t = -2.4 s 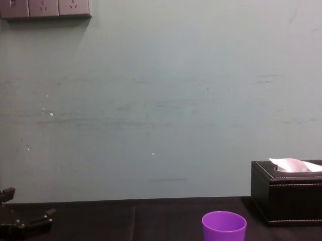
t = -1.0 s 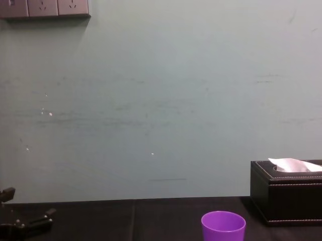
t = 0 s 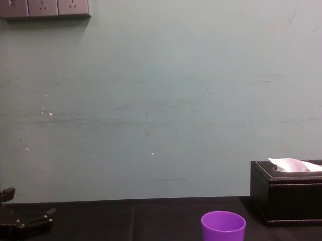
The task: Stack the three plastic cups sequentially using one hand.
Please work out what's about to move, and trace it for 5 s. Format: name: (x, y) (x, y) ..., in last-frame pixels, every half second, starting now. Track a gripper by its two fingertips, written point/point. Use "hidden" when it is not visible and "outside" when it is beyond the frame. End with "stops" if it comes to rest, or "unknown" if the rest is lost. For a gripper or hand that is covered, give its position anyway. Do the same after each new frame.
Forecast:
blue plastic cup: hidden hidden hidden hidden (295, 204) (266, 192) (240, 183) (230, 185) (226, 189) (224, 193) (223, 197)
right gripper: outside outside outside outside (284, 204)/(302, 186) (252, 190)/(272, 175) (225, 180)/(245, 167) (214, 183)/(235, 169) (211, 186)/(232, 173) (209, 190)/(229, 177) (207, 195)/(228, 181)

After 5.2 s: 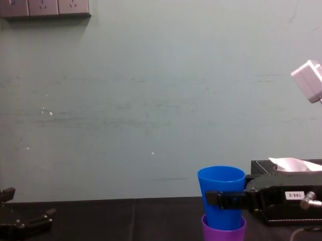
blue plastic cup: (222, 199) (222, 204) (223, 221) (224, 230) stops
right gripper: (207, 198)/(227, 183) (206, 204)/(227, 189) (205, 208)/(228, 191) (204, 208)/(229, 190) (220, 205)/(245, 186) (258, 228)/(276, 205) (274, 240)/(290, 238) outside outside outside outside

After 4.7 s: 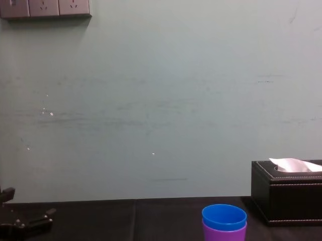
lime green plastic cup: hidden hidden hidden hidden hidden hidden (244, 240) (249, 215) (255, 189) (244, 186) (234, 183)
right gripper: outside outside outside outside outside outside (234, 240)/(254, 230) (238, 209)/(258, 196) (243, 178)/(262, 162) (232, 176)/(251, 161) (221, 173)/(240, 160)

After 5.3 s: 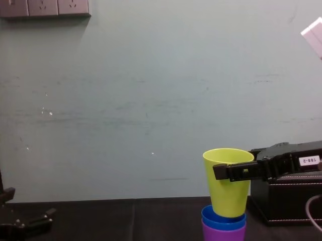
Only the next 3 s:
lime green plastic cup: (228, 182) (227, 185) (226, 189) (225, 196) (225, 206) (224, 224) (224, 224)
right gripper: (215, 172)/(234, 160) (214, 175)/(232, 163) (212, 181)/(231, 168) (212, 189)/(230, 175) (211, 196)/(230, 180) (212, 196)/(234, 178) (221, 192)/(244, 174)

